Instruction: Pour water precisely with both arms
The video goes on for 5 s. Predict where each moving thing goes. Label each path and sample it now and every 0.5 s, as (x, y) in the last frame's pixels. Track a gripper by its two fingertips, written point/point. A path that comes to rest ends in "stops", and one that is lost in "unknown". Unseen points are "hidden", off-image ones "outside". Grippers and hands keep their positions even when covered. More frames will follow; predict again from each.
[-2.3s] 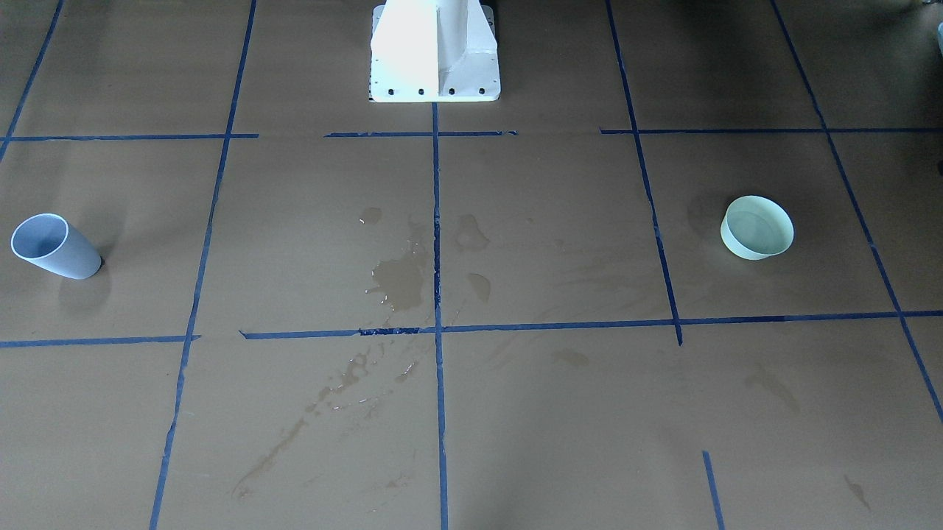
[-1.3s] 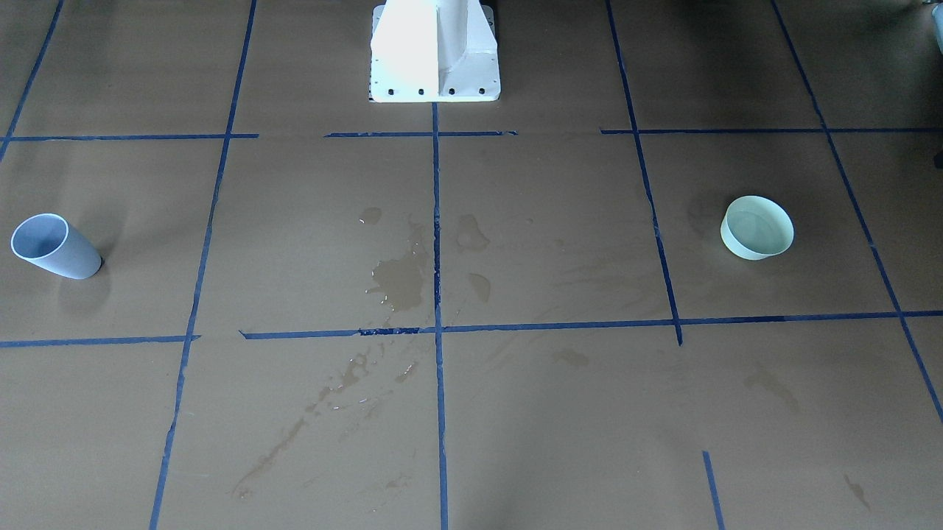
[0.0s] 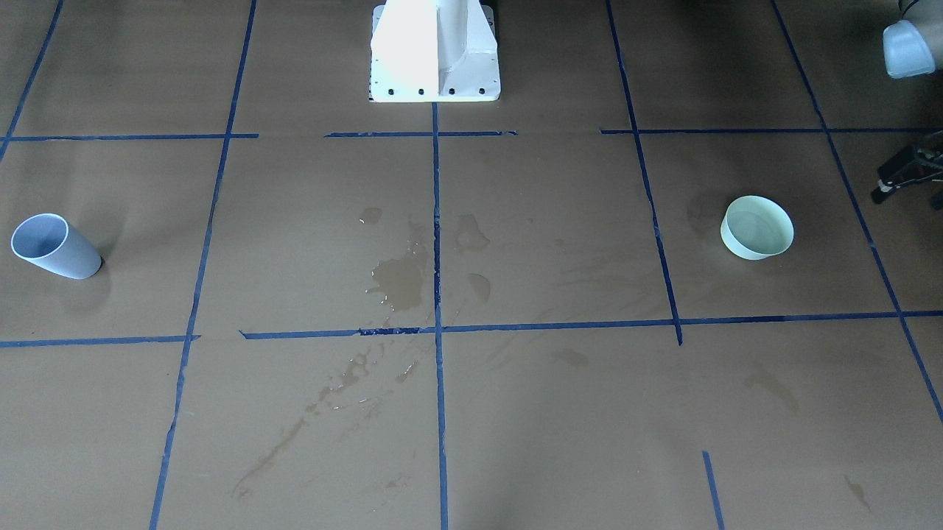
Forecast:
pale green bowl: (757, 228) (757, 228) (755, 228) (748, 227) (741, 225) (657, 223) (582, 223) (531, 229) (479, 236) (443, 240) (443, 240)
robot's left gripper: (930, 207)/(876, 201) (837, 224)/(794, 222) (799, 226)/(759, 226) (778, 228)/(761, 228) (760, 229)/(758, 229) (711, 229)/(709, 229) (581, 225)/(580, 225) (497, 238)/(496, 238) (471, 241)/(469, 241) (474, 239)/(463, 241) (503, 233)/(456, 237)

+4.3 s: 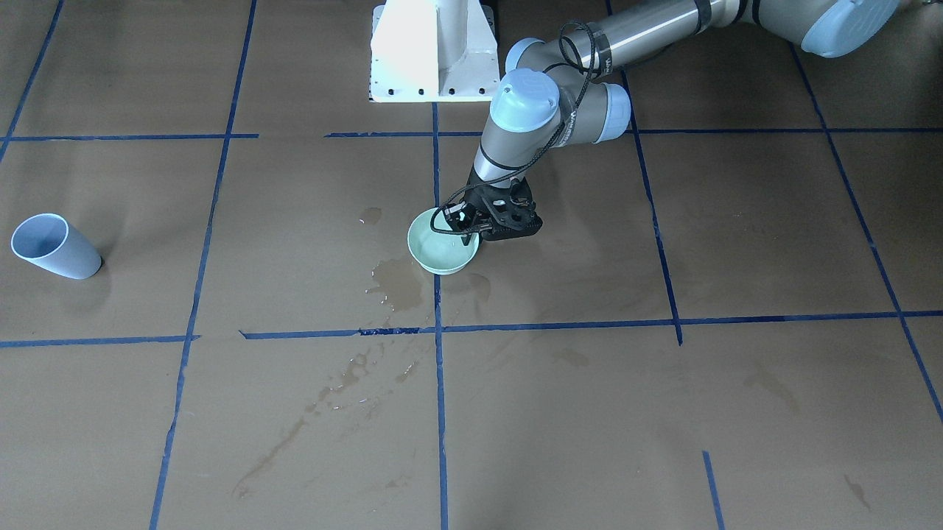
robot's left gripper: (474, 240)/(464, 241) (492, 234)/(452, 238) (538, 227)/(490, 229) (605, 211)/(553, 209) (637, 211)/(585, 206) stops
robot's right gripper: outside outside outside outside outside (28, 194)/outside (75, 186)/(16, 192) (84, 204)/(27, 210) (96, 217)/(40, 222) (85, 232)/(30, 236) (91, 238)/(36, 242)

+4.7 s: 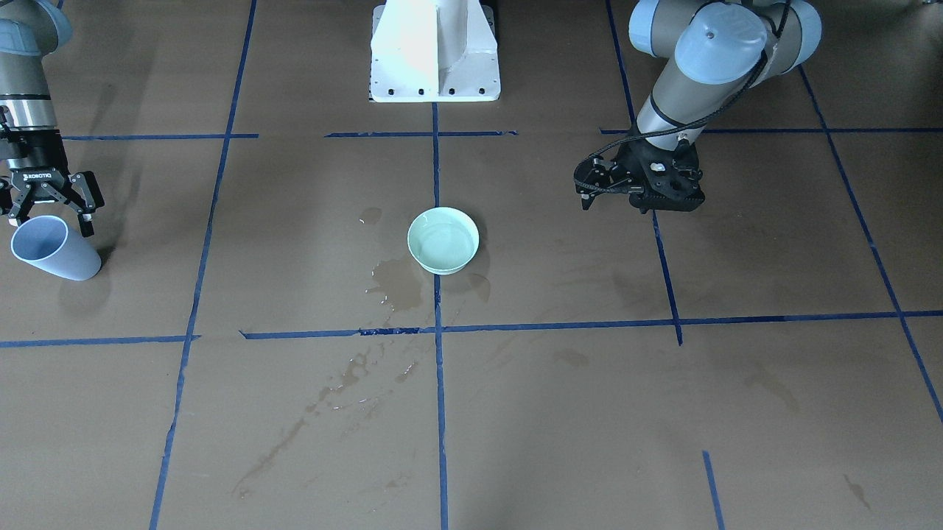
light blue cup: (56, 249) (56, 249) (56, 250) (56, 250) (56, 250) (56, 250) (57, 250) (57, 251) (58, 250) (67, 244) (95, 240)
robot's right gripper: (86, 235)/(31, 239) (92, 240)/(37, 244) (95, 244)/(40, 248) (96, 246)/(41, 250) (98, 247)/(43, 251) (96, 248)/(41, 252) (91, 251)/(35, 255) (96, 255)/(40, 259) (89, 257)/(34, 261) (86, 256)/(35, 260) (119, 242)/(60, 251)

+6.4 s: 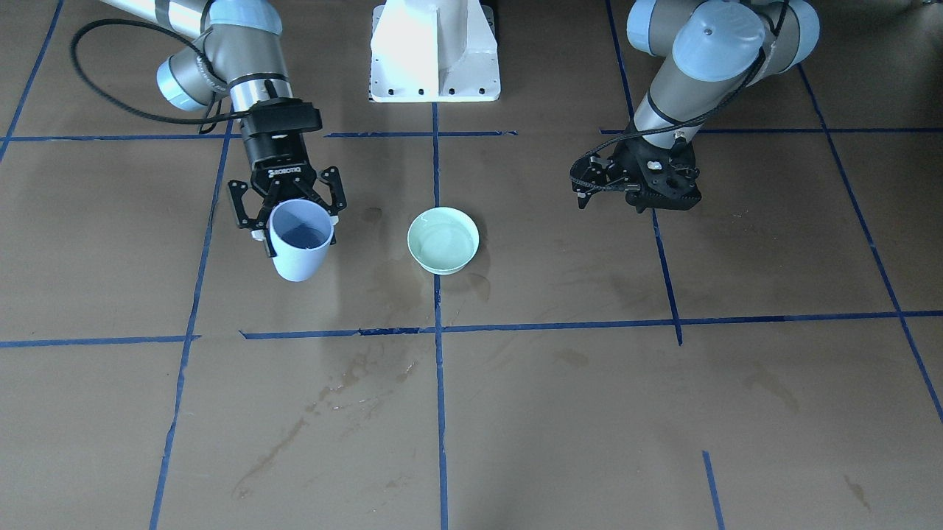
light blue cup: (301, 239) (335, 233) (361, 230) (370, 233) (379, 235) stops
robot's right gripper: (329, 242)/(276, 253) (361, 234)/(316, 238) (383, 239)/(343, 239) (394, 249)/(361, 248) (395, 243)/(371, 238) (390, 240)/(373, 233) stops

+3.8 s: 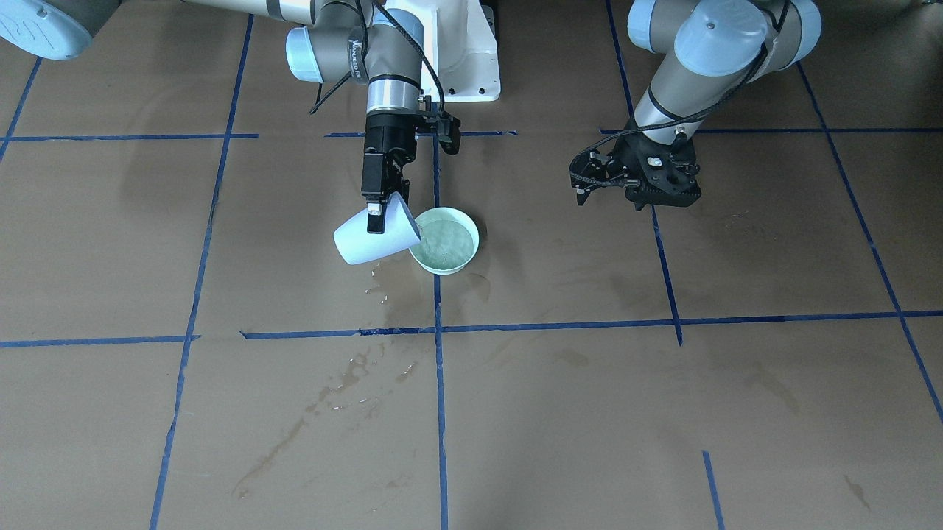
light blue cup: (377, 231) (377, 231) (377, 231) (378, 230) (381, 227) (384, 225) (388, 213) (374, 201) (315, 200) (256, 198) (186, 206)
robot's right gripper: (389, 238)/(375, 230) (389, 238)/(376, 230) (389, 238)/(376, 229) (389, 238)/(376, 229) (390, 237)/(377, 228) (396, 234)/(380, 225) (406, 222)/(379, 215) (413, 205)/(367, 208) (386, 195)/(331, 203) (317, 203)/(260, 209) (214, 209)/(156, 212)

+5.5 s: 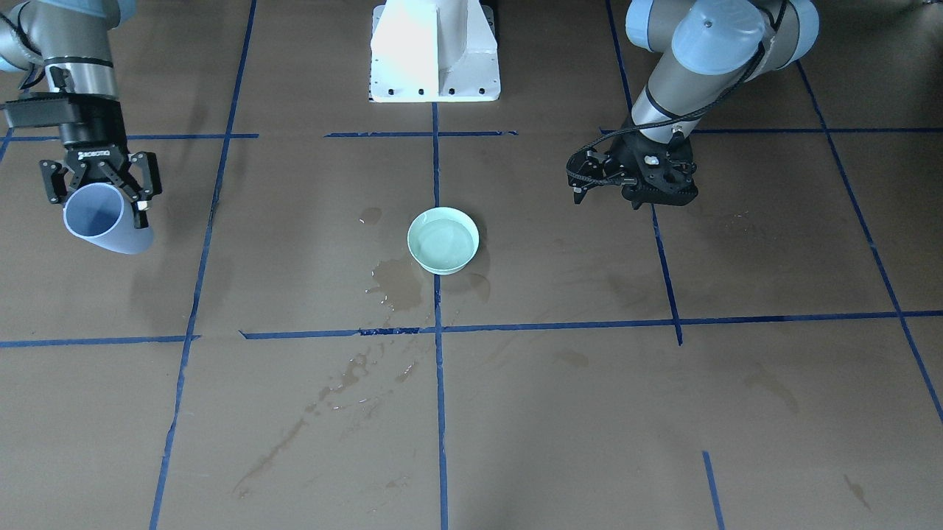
light blue cup: (108, 219) (46, 247) (34, 254) (22, 261) stops
robot's right gripper: (142, 227)/(89, 231) (81, 254)/(28, 257) (62, 266)/(9, 269) (50, 269)/outside (48, 269)/outside (49, 268)/outside (52, 264)/outside (45, 260)/outside (53, 244)/outside (37, 218)/outside (20, 187)/outside

